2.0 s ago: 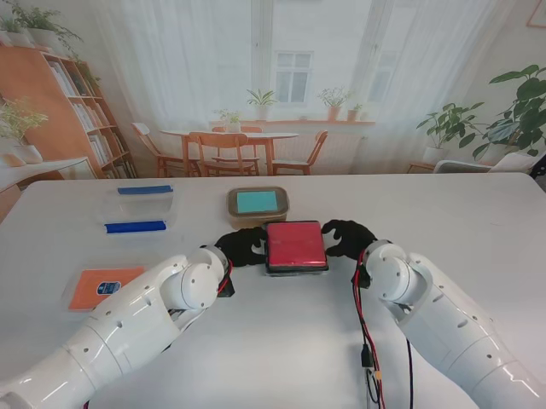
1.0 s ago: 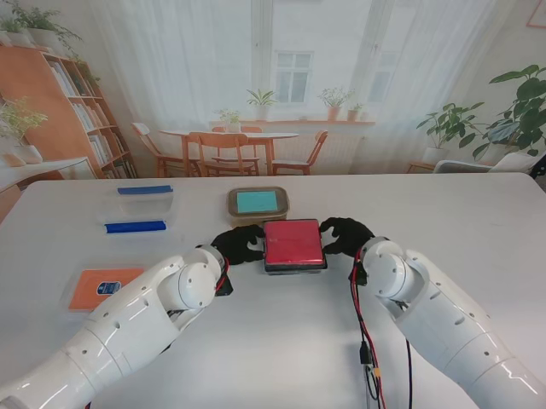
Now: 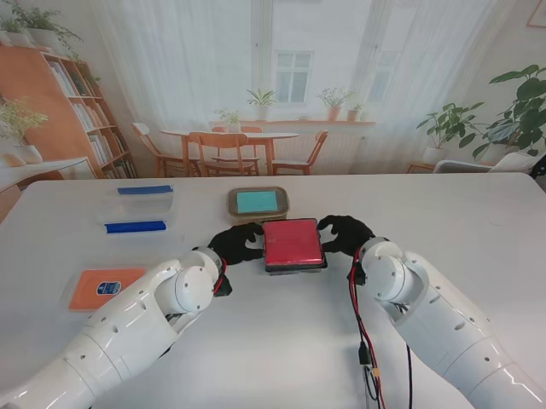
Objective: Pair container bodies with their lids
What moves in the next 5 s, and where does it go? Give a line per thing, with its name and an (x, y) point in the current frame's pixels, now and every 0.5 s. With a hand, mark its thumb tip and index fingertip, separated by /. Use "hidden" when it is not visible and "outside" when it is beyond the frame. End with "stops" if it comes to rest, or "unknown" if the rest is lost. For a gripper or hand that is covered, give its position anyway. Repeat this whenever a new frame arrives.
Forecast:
black container with red lid: (293, 246) (295, 246) (295, 246) (295, 246) (295, 246) (295, 246) (295, 246) (294, 246) (297, 246) (304, 244) (312, 242)
left hand: (263, 253)/(263, 232) (264, 255)/(266, 233) (263, 255)/(263, 234) (259, 253)/(256, 232) (248, 247)/(244, 225) (233, 247)/(227, 225) (227, 250)/(222, 228) (229, 250)/(223, 229) (230, 251)/(225, 229) (232, 250)/(227, 228) (235, 249)/(229, 227)
right hand: (322, 247)/(318, 228) (322, 246)/(317, 227) (322, 246)/(317, 227) (318, 244)/(314, 223) (302, 244)/(295, 220) (278, 258)/(265, 233) (276, 265)/(262, 242) (274, 269)/(260, 249) (277, 270)/(263, 250) (284, 268)/(272, 248) (291, 265)/(280, 247)

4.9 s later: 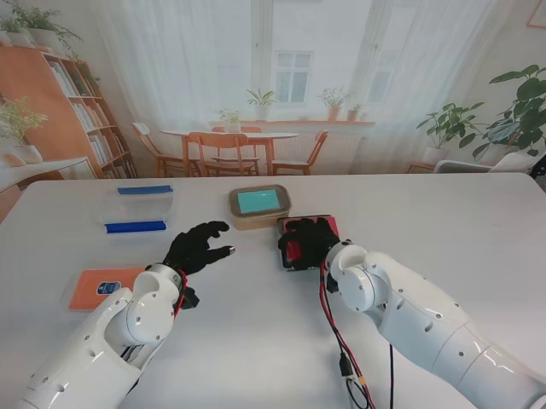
black container with red lid: (311, 243) (316, 240) (322, 237) (327, 230) (329, 222) (329, 215) (328, 211) stops
left hand: (235, 249)/(229, 228) (235, 248)/(229, 226) (235, 247)/(230, 225) (233, 245)/(228, 223) (230, 243)/(225, 221) (227, 243)/(221, 219) (225, 243)/(219, 219) (225, 242)/(218, 218) (225, 241)/(218, 218) (220, 245)/(214, 220) (207, 255)/(201, 227)
right hand: (290, 266)/(279, 247) (297, 262)/(286, 244) (303, 259)/(292, 241) (309, 250)/(298, 232) (311, 240)/(300, 223) (311, 233)/(300, 215) (311, 228)/(299, 210) (310, 225)/(296, 205) (309, 219)/(295, 197) (310, 227)/(298, 201) (312, 257)/(305, 224)

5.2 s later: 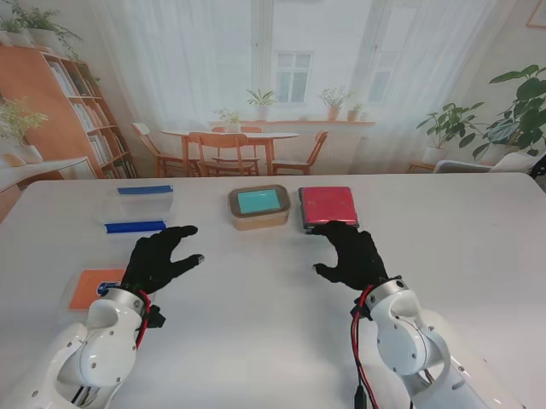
clear lid with orange label: (108, 289) (108, 289) (108, 289) (109, 289) (110, 289) (111, 289) (130, 298) (155, 309) (180, 320) (206, 331) (232, 342)
left hand: (203, 258)/(197, 229) (168, 266)/(158, 237) (131, 274)/(118, 246) (109, 280)/(95, 252) (110, 281)/(100, 255) (111, 283)/(104, 258) (129, 289)/(124, 265) (152, 298)/(150, 273) (174, 306)/(172, 280) (194, 315)/(189, 290) (213, 323)/(205, 299)
right hand: (313, 268)/(307, 232) (313, 272)/(309, 236) (312, 276)/(312, 240) (312, 279)/(312, 243) (311, 280)/(311, 244) (310, 282)/(309, 246) (312, 282)/(312, 246) (316, 281)/(315, 246) (319, 281)/(319, 246) (321, 283)/(321, 246) (323, 285)/(323, 247)

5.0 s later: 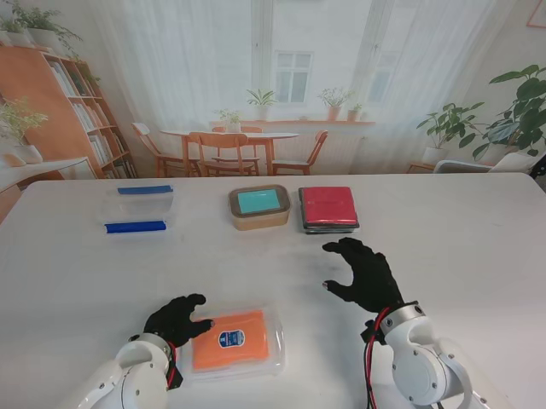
clear container with blue clips: (136, 210) (136, 210) (136, 210) (136, 210) (136, 210) (136, 209) (136, 207) (136, 206) (136, 210) (149, 231) (180, 245)
left hand: (213, 323)/(205, 299) (218, 320)/(212, 295) (209, 308)/(200, 284) (173, 262)/(164, 233) (148, 233)/(143, 201) (144, 226)/(142, 199) (145, 224)/(146, 204) (147, 222)/(150, 208) (149, 223)/(151, 213) (159, 243)/(161, 233) (188, 260)/(192, 252)

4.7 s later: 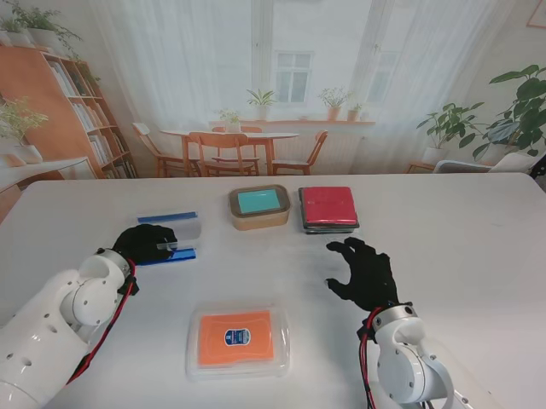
clear container with blue clips: (163, 239) (193, 250) (205, 254) (216, 259) (224, 263) stops
left hand: (173, 253)/(176, 245) (200, 266)/(204, 257) (211, 271)/(215, 262) (226, 277)/(230, 269) (236, 283)/(240, 274) (239, 287)/(245, 275) (237, 281)/(248, 257) (224, 284)/(226, 267) (208, 296)/(199, 292) (197, 321)/(179, 332) (200, 326)/(177, 344)
right hand: (327, 281)/(327, 246) (332, 285)/(334, 248) (333, 285)/(335, 249) (333, 286)/(335, 249) (333, 287)/(335, 250) (331, 289)/(334, 252) (330, 289)/(332, 252) (325, 291)/(333, 270) (318, 298)/(331, 294) (303, 318)/(321, 322) (288, 324)/(308, 332)

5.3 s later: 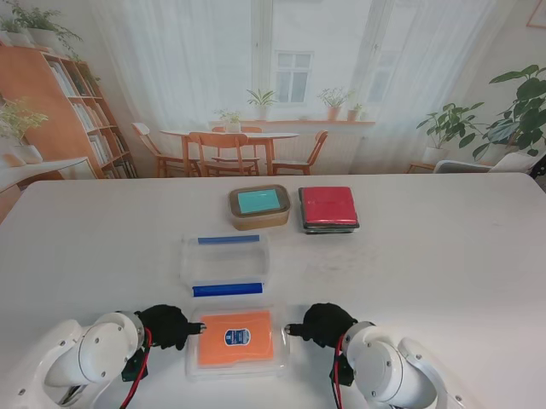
clear lid with orange label: (238, 341) (238, 341) (242, 339) (244, 339) (244, 339) (242, 340) (241, 340) (240, 340) (237, 336) (236, 332) (236, 326)
left hand: (205, 328)/(180, 348) (206, 329)/(181, 350) (212, 326)/(186, 349) (216, 322)/(189, 348) (216, 323)/(190, 349) (215, 324)/(188, 349) (214, 325)/(186, 350) (213, 325)/(184, 350) (212, 322)/(182, 348) (211, 319)/(181, 345) (211, 314)/(180, 341)
right hand: (286, 329)/(305, 339) (279, 327)/(299, 342) (277, 325)/(297, 341) (278, 323)/(298, 341) (278, 326)/(299, 344) (276, 327)/(298, 345) (274, 328)/(297, 346) (271, 329)/(296, 347) (269, 327)/(295, 345) (268, 323)/(295, 343) (268, 319)/(295, 340)

